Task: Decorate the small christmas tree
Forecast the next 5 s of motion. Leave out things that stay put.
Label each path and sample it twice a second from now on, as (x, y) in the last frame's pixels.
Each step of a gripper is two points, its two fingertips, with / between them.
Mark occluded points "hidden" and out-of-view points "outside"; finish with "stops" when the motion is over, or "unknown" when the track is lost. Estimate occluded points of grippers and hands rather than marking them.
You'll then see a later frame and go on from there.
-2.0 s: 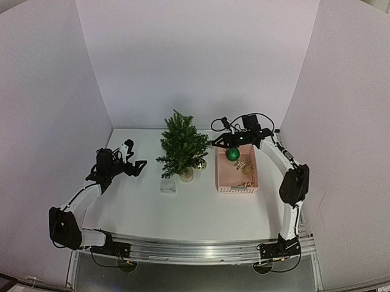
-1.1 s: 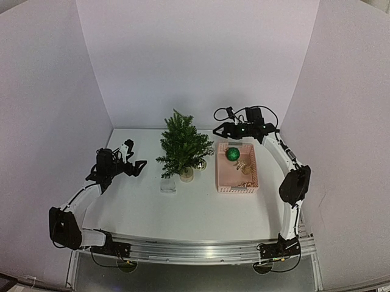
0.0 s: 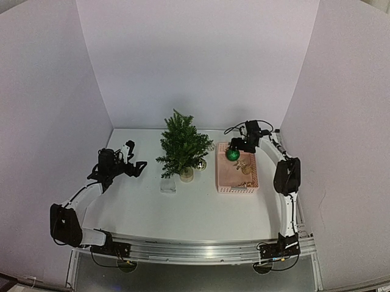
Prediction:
green glitter ball ornament: (233, 154) (233, 154) (233, 154) (234, 153) (237, 139) (223, 131) (191, 138) (175, 143) (171, 145) stops
left gripper: (147, 164)/(146, 162) (147, 162)/(146, 159) (147, 162)/(146, 161) (147, 162)/(146, 160) (147, 154)/(144, 149) (148, 139)/(140, 122) (155, 143)/(151, 125) (154, 145)/(151, 129) (154, 144)/(153, 132) (157, 147)/(158, 138) (158, 149)/(159, 142)
right gripper: (230, 149)/(232, 144) (226, 154)/(232, 148) (227, 155)/(233, 150) (229, 153)/(235, 147) (231, 138)/(237, 132) (216, 131)/(223, 125) (186, 141)/(194, 132) (171, 147)/(178, 139) (167, 150)/(173, 142) stops

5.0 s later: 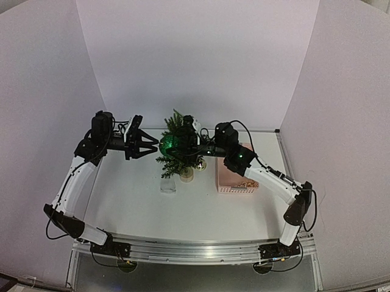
green glitter ball ornament: (170, 146) (170, 146) (170, 146) (168, 147) (159, 154) (156, 154) (144, 158) (149, 161) (153, 164) (156, 167) (158, 170)
left gripper: (158, 149)/(159, 142) (160, 148)/(160, 142) (160, 146)/(160, 142) (159, 144)/(159, 142) (156, 143)/(155, 141) (151, 141)/(151, 139) (147, 145)/(147, 144) (149, 150)/(149, 148) (153, 154)/(152, 152) (156, 156)/(155, 154) (158, 156)/(157, 155)
right gripper: (166, 151)/(172, 142) (166, 151)/(172, 142) (166, 151)/(172, 142) (165, 151)/(171, 142) (165, 152)/(172, 140) (165, 153)/(172, 138) (172, 151)/(180, 137) (183, 153)/(192, 137) (188, 154)/(197, 137) stops

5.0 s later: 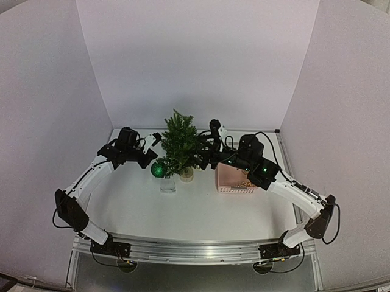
green glitter ball ornament: (158, 170) (160, 167) (160, 170) (158, 171) (158, 170) (157, 174) (155, 182) (156, 180) (159, 176) (157, 179) (154, 179)
left gripper: (158, 156)/(157, 155) (157, 157)/(157, 155) (158, 161)/(157, 159) (160, 162)/(160, 160) (162, 160)/(161, 159) (161, 164)/(160, 162) (161, 164)/(160, 161) (161, 160)/(158, 157) (157, 158)/(153, 156) (148, 157)/(146, 154) (146, 157)/(145, 154)
right gripper: (188, 155)/(198, 137) (188, 155)/(198, 138) (188, 155)/(198, 138) (188, 155)/(198, 138) (188, 155)/(198, 138) (190, 155)/(199, 137) (190, 155)/(199, 138) (197, 155)/(206, 139) (237, 154)/(238, 141) (239, 165)/(245, 158) (234, 167)/(245, 170)

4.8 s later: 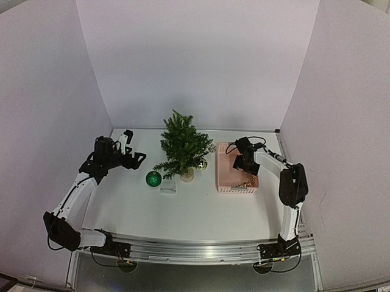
tan twine ball ornament: (246, 169) (246, 169) (246, 169) hidden hidden (212, 130) (188, 134) (172, 137) (171, 137) (171, 137) (163, 133)
left gripper: (146, 157)/(145, 154) (146, 156)/(144, 153) (146, 155)/(144, 152) (146, 154)/(145, 152) (146, 153)/(144, 151) (152, 152)/(145, 139) (163, 152)/(156, 126) (171, 154)/(167, 129) (172, 153)/(170, 131) (169, 148)/(170, 133) (165, 141)/(163, 126)
right gripper: (233, 167)/(244, 170) (235, 166)/(249, 170) (236, 168)/(250, 170) (237, 167)/(249, 169) (239, 158)/(247, 156) (221, 138)/(228, 131) (181, 138)/(190, 129) (165, 142)/(174, 132) (165, 141)/(172, 132) (165, 142)/(173, 133) (168, 147)/(177, 133)

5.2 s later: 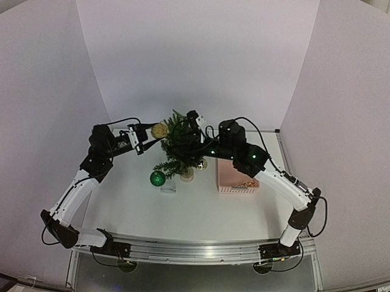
tan twine ball ornament: (160, 131) (144, 133) (143, 147) (147, 149) (148, 150) (148, 149) (148, 145) (149, 134) (148, 126) (149, 118) (154, 112)
left gripper: (163, 137)/(160, 123) (148, 139)/(146, 125) (146, 155)/(147, 140) (148, 157)/(151, 141) (149, 158)/(152, 142) (149, 157)/(152, 141) (150, 153)/(151, 137) (153, 141)/(150, 127) (153, 130)/(148, 120) (154, 121)/(149, 114) (158, 114)/(153, 108)
right gripper: (170, 150)/(179, 133) (179, 148)/(187, 132) (164, 151)/(167, 141) (158, 141)/(160, 135) (157, 141)/(158, 138) (157, 143)/(158, 141) (162, 144)/(163, 141) (168, 144)/(170, 140) (183, 141)/(185, 138) (196, 137)/(198, 135) (204, 134)/(205, 131)

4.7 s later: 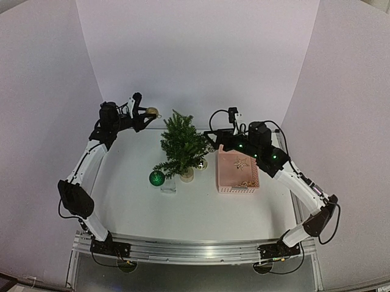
tan twine ball ornament: (152, 113) (156, 111) (157, 112) (158, 118) (157, 122) (157, 124) (156, 122) (155, 120) (156, 122) stops
left gripper: (157, 116)/(151, 109) (160, 113)/(155, 107) (161, 115)/(156, 108) (162, 121)/(157, 113) (162, 125)/(157, 117) (161, 127)/(157, 120) (160, 125)/(156, 117) (159, 122)/(154, 115) (160, 125)/(156, 118) stops

